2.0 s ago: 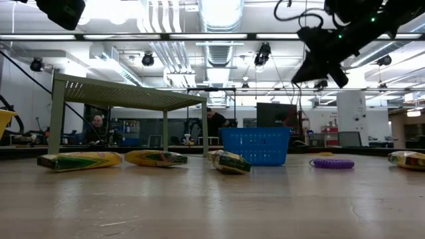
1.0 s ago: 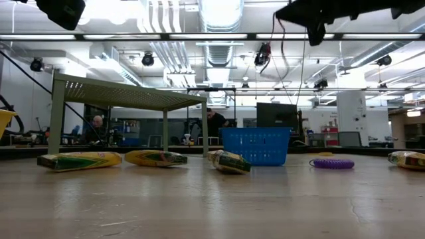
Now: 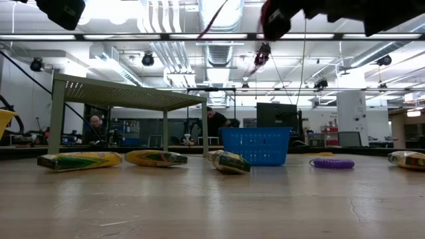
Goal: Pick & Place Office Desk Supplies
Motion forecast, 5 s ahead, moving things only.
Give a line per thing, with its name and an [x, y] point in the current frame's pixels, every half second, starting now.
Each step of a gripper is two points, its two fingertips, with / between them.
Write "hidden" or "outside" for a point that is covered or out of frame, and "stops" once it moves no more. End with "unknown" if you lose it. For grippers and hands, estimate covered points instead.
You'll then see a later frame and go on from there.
red rubber band: [242, 32] [177, 87] [120, 142] [100, 173] [96, 191] [94, 198] stops
robot's right gripper: outside [189, 1]/[189, 2] [117, 70]/[117, 71] [103, 116]/[103, 116] [104, 107]/[106, 124] [147, 17]/[146, 30] outside/[266, 2] [335, 35]/[328, 40] [343, 50]/[337, 55] stops

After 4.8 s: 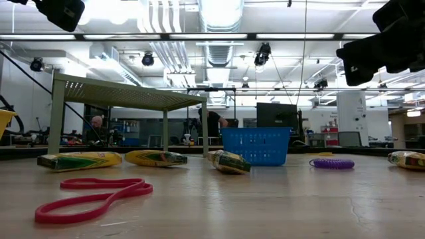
yellow plastic basket: [4, 123] [4, 123] [4, 123] [4, 123] [4, 123] [4, 123] [2, 117] stops
robot's left gripper: outside outside outside [145, 27]/[114, 1] [150, 122]/[115, 111] [145, 168]/[118, 169] [141, 190]/[117, 194] [142, 184]/[119, 187] [143, 182]/[119, 186] [136, 190]/[133, 191] [132, 180]/[131, 180]

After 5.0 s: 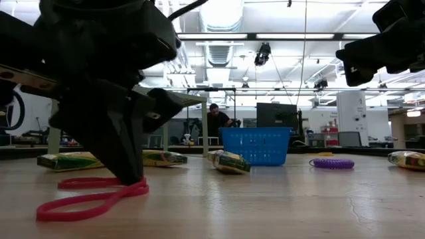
red rubber band: [93, 197] [120, 106] [41, 33] [10, 21] hidden hidden hidden hidden hidden hidden hidden
robot's left gripper: [132, 180]/[131, 180] [128, 68]/[128, 68] outside outside outside outside outside outside outside outside outside

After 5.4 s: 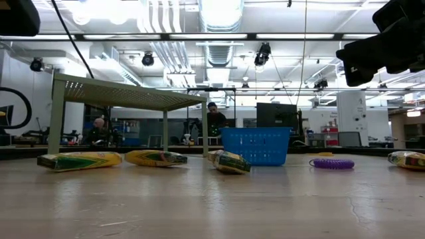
robot's left gripper: outside outside outside outside outside outside [36, 42]/[55, 19] outside outside outside outside

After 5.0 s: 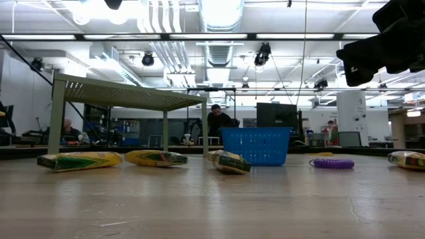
robot's left gripper: outside outside outside outside outside outside outside [146, 2]/outside stops
robot's right gripper: [343, 51]/[338, 55] [344, 51]/[337, 56] [343, 51]/[337, 55] [342, 48]/[336, 53] [327, 56]/[325, 57] [285, 59]/[286, 60] [231, 82]/[232, 84] [218, 115]/[222, 120] [216, 135]/[220, 137] [217, 146]/[220, 147] [219, 148]/[223, 149]

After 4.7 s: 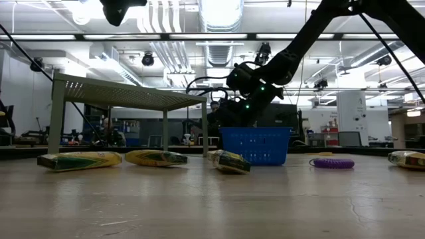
red rubber band: hidden hidden hidden hidden hidden [232, 110] [248, 79] [287, 30] [259, 43] [151, 70] [103, 112]
robot's right gripper: [219, 147]/[222, 148] [218, 147]/[221, 148] [222, 152]/[224, 153] [219, 158]/[220, 158] [225, 154]/[225, 154] [228, 109]/[228, 109] [245, 51]/[245, 51] outside outside outside [91, 30]/[91, 30]

